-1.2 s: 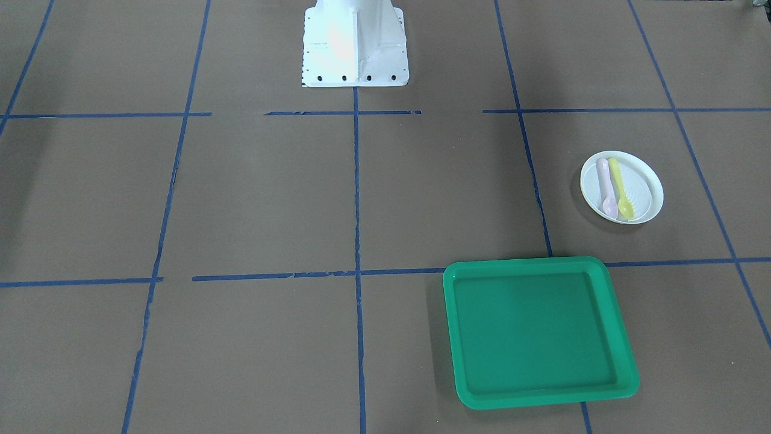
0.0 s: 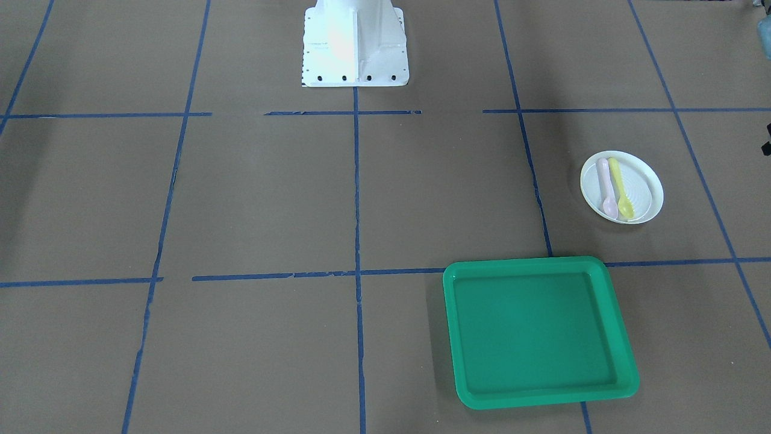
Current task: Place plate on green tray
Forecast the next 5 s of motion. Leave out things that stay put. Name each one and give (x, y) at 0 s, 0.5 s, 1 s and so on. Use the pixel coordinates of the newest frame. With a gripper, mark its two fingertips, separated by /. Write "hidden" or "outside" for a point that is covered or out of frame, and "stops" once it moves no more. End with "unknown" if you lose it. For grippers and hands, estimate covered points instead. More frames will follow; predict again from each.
white plate with two spoons: (622, 187) (622, 187) (622, 187) (619, 185) (611, 176) (596, 193) (569, 262) (542, 332) (536, 340) stops
gripper: (763, 148)/(765, 154) (720, 159)/(727, 166) (677, 170)/(690, 177) (648, 179)/(658, 185) (646, 173)/(650, 177) (634, 186)/(637, 192) (608, 247)/(612, 253) (582, 308)/(587, 315) (599, 295)/(604, 302) (624, 270)/(629, 278) outside

